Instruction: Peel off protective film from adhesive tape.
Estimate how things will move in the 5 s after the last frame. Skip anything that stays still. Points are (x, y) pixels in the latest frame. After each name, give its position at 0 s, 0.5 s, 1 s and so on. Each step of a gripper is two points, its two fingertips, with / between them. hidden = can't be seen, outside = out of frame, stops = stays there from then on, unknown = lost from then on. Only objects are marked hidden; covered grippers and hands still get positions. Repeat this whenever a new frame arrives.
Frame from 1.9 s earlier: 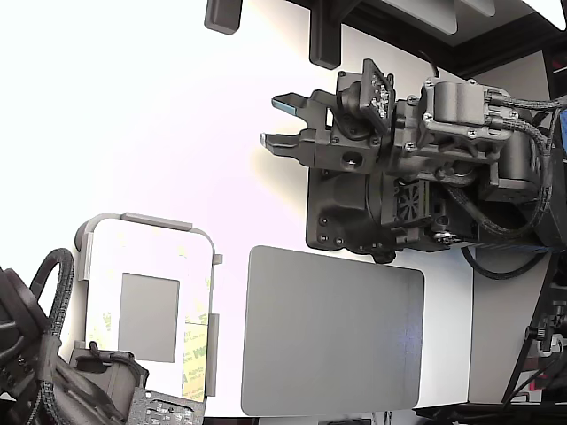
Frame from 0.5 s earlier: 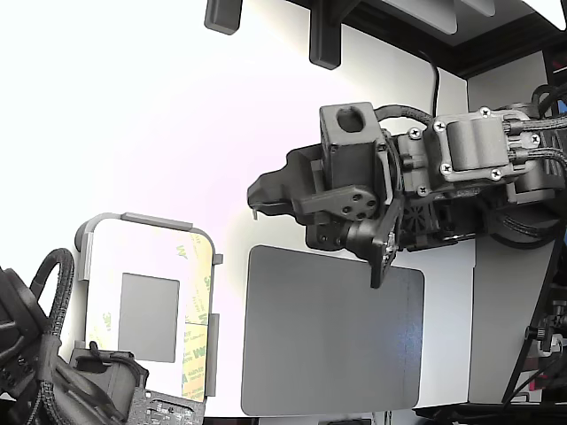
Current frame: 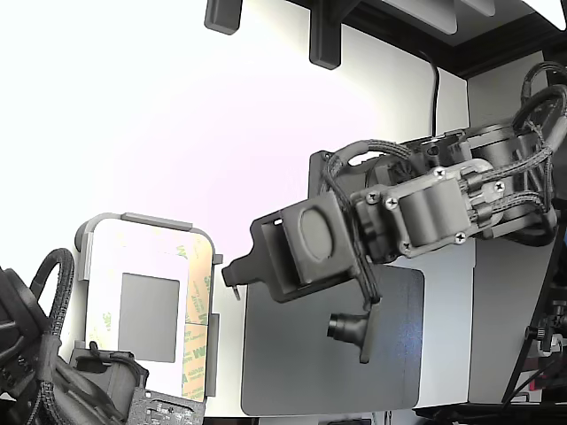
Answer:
right gripper: (230, 279)/(224, 275) (184, 324)/(180, 326) (180, 336)/(172, 346) (175, 348)/(165, 365) stops

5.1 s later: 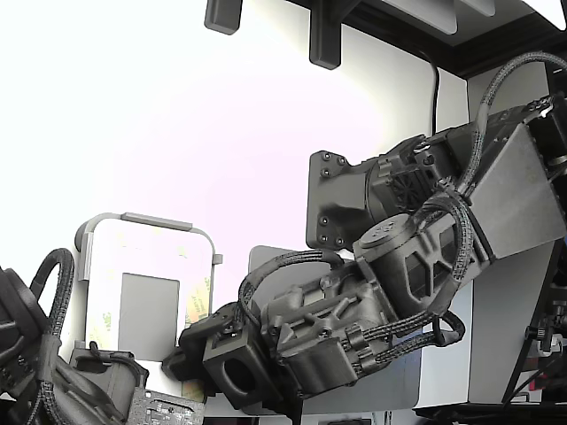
right gripper: (175, 348)/(163, 366) (174, 349)/(162, 367) (174, 349)/(162, 367) (174, 349)/(162, 367) (175, 349)/(163, 367) (176, 351)/(165, 369) (177, 353)/(167, 371) (178, 361)/(167, 378) (178, 369)/(168, 384) (177, 375)/(168, 389) (177, 381)/(168, 393)

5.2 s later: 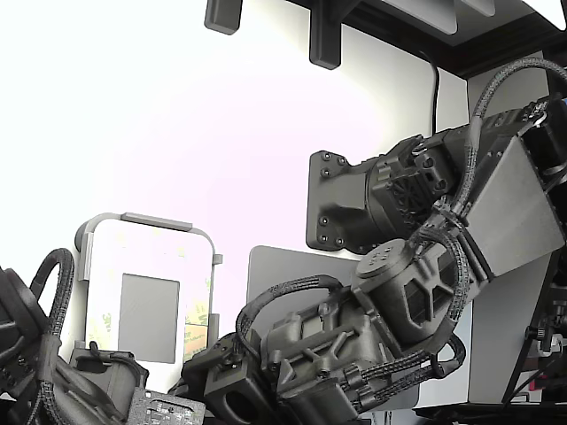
right gripper: (177, 383)/(168, 395) (179, 385)/(170, 397) (179, 385)/(170, 397) (178, 381)/(169, 393) (176, 376)/(167, 389) (178, 378)/(171, 387) (179, 379)/(174, 386) (180, 379)/(176, 385) (178, 376)/(173, 382) (175, 373)/(170, 380) (173, 370)/(169, 377)

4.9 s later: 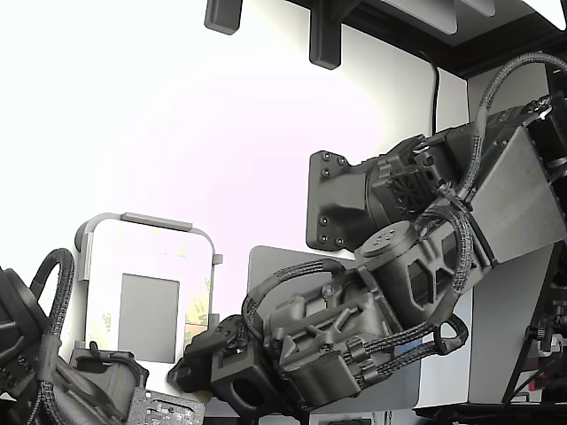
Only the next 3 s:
right gripper: (173, 371)/(168, 378) (175, 367)/(170, 374) (176, 347)/(173, 366) (220, 296)/(210, 305) (245, 151)/(235, 181) (252, 86)/(246, 131) (268, 109)/(261, 147)

